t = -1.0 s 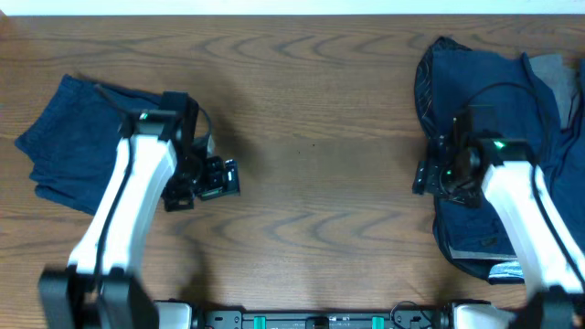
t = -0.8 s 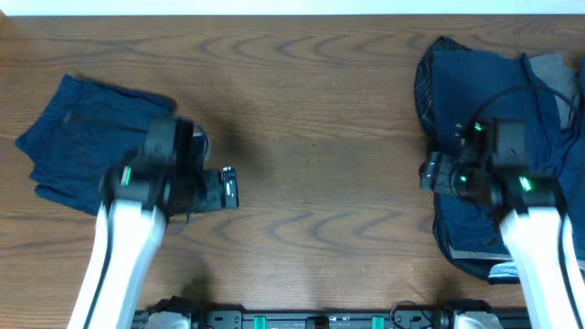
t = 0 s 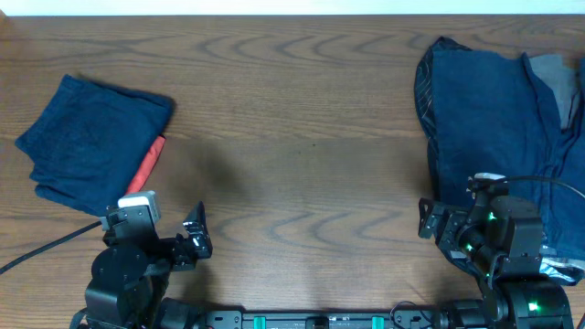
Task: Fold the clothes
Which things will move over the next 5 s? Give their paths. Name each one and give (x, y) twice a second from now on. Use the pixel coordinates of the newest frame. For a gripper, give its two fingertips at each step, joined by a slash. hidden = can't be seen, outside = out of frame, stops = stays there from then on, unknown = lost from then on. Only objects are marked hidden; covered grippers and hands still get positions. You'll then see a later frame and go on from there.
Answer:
robot's left gripper: (149, 211)/(201, 205) (149, 211)/(201, 204) (148, 212)/(201, 205) (149, 212)/(201, 205) (148, 212)/(201, 205) (149, 212)/(201, 205) (148, 212)/(201, 205) (134, 233)/(182, 217) (143, 199)/(185, 184) (144, 193)/(186, 180) (145, 192)/(188, 180)
robot's right gripper: (421, 202)/(468, 210) (422, 204)/(469, 211) (418, 192)/(467, 187) (411, 188)/(460, 179) stops

